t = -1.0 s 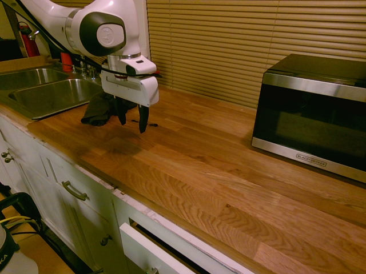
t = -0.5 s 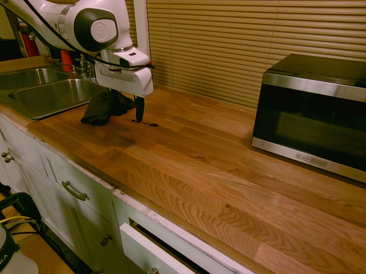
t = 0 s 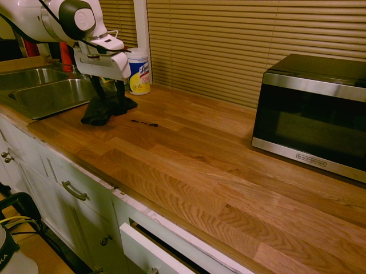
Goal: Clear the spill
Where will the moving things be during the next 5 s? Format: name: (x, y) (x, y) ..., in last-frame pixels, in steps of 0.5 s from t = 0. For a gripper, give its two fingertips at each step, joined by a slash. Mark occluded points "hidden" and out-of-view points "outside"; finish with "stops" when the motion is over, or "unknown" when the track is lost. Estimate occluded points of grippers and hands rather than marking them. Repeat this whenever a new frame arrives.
dark cloth: (108, 107) (108, 107) (108, 107) (108, 107) (109, 107) (109, 107) (110, 107) (118, 107) (127, 109) (139, 113) (154, 117)
robot gripper: (104, 100)/(122, 104) (94, 94)/(113, 97) (86, 97)/(104, 97) (87, 100)/(105, 99) (92, 104)/(108, 101) (98, 105)/(109, 103) (102, 103)/(110, 102) (112, 103)/(119, 103) (122, 105)/(130, 105) (135, 107)/(142, 108) (152, 110)/(159, 111)

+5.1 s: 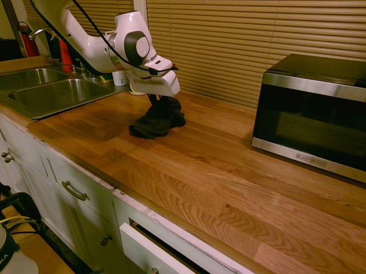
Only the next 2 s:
dark cloth: (158, 119) (174, 123) (164, 121) (147, 116) (125, 111)
robot gripper: (157, 110)/(164, 111) (173, 113)/(180, 115) (158, 111)/(165, 112) (135, 107)/(142, 107) (112, 103)/(119, 102)

